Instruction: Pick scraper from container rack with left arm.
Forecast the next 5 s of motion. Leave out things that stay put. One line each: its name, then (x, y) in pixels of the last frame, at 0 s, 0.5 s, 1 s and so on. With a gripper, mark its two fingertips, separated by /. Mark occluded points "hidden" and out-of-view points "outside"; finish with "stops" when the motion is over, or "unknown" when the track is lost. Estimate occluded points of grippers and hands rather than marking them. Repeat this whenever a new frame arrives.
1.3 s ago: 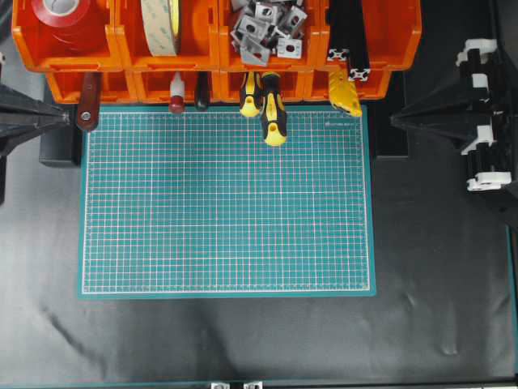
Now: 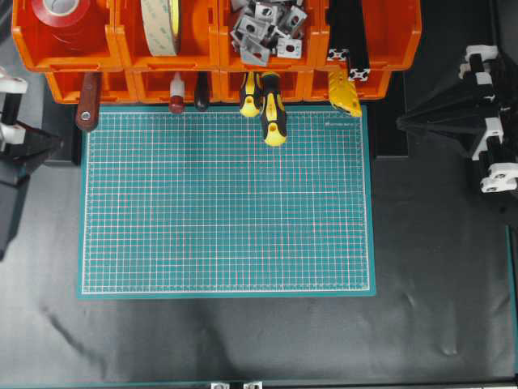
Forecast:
scraper with wooden handle: (91, 75) (91, 75) (91, 75) (91, 75) (91, 75) (89, 82) (83, 112) (125, 177) (201, 207) (240, 181) (250, 180)
robot's left gripper: (60, 138)/(59, 143) (66, 129)/(67, 134) (81, 135)/(81, 142) (93, 93)/(95, 149) (90, 83)/(92, 137) (91, 102)/(92, 127) (60, 130)/(63, 147) (93, 229)/(92, 246) (205, 247)/(196, 258) (233, 200)/(225, 212) (240, 200)/(231, 211)
robot's right gripper: (400, 124)/(398, 115) (402, 124)/(400, 115) (403, 125)/(402, 116) (406, 125)/(405, 116) (406, 126)/(404, 117) (406, 127)/(404, 117) (407, 129)/(406, 120) (410, 128)/(408, 119) (414, 129)/(413, 120) stops

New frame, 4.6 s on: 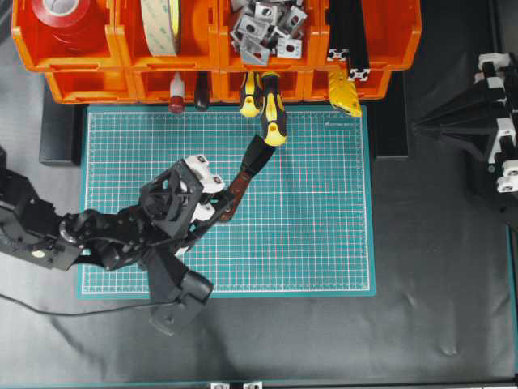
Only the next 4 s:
scraper with wooden handle: (246, 177) (251, 181) (242, 190) (240, 195) (236, 198) (231, 200) stops
robot's left gripper: (234, 198)/(226, 210) (240, 200)/(231, 211) (241, 184)/(221, 229) (209, 195)/(213, 253) (181, 206)/(186, 264) (140, 185)/(145, 250) (43, 119)/(39, 190) (12, 88)/(11, 159) (12, 88)/(11, 159)

